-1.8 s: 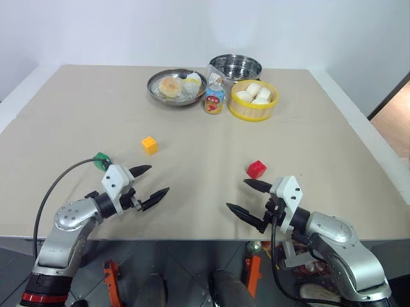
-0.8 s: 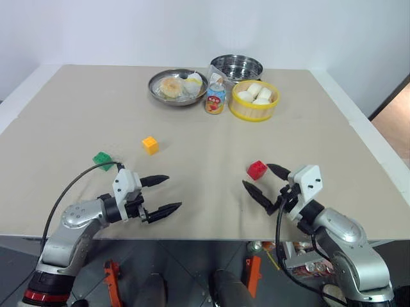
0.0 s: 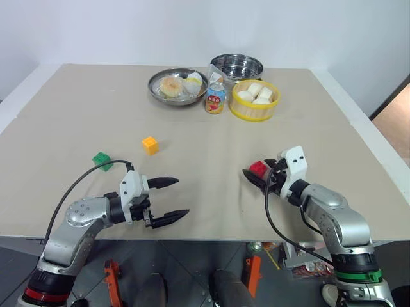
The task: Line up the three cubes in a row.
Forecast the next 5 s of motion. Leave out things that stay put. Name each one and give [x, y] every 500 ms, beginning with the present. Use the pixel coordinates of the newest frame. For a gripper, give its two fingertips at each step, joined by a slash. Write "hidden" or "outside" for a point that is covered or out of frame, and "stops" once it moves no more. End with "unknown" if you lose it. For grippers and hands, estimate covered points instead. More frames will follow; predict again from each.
red cube: [257, 169] [256, 167] [241, 172] [226, 177] [213, 180] stops
green cube: [102, 161] [102, 161] [102, 161] [102, 161] [102, 161] [102, 161] [102, 161] [101, 161] [115, 166] [163, 179] [187, 183]
left gripper: [179, 180]/[190, 210] [177, 182]/[188, 211] [173, 183]/[185, 212] [169, 185]/[182, 213] [165, 186]/[179, 212] [129, 171]/[147, 191] [92, 155]/[115, 171] [90, 154]/[110, 164] [110, 162]/[125, 170] [161, 174]/[171, 185] [186, 176]/[193, 190]
right gripper: [264, 160]/[243, 169] [261, 163]/[247, 169] [242, 165]/[234, 176] [223, 167]/[221, 184] [211, 162]/[213, 189] [204, 157]/[201, 185] [197, 152]/[188, 182] [197, 151]/[187, 181] [205, 150]/[193, 179] [214, 153]/[202, 182] [218, 156]/[206, 184]

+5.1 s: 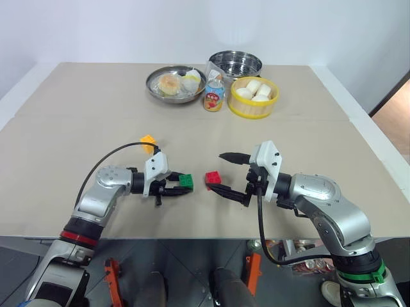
yellow cube: [149, 145] [149, 145] [149, 145] [149, 145] [149, 145] [150, 144] [152, 147] [156, 165] [156, 179] [156, 184] [155, 185]
left gripper: [185, 175]/[192, 189] [184, 177]/[192, 191] [165, 160]/[176, 174] [146, 144]/[161, 157] [133, 134]/[151, 145] [138, 136]/[154, 148] [147, 144]/[157, 151] [153, 161]/[161, 171] [153, 172]/[160, 186] [149, 169]/[158, 184] [141, 160]/[154, 174]

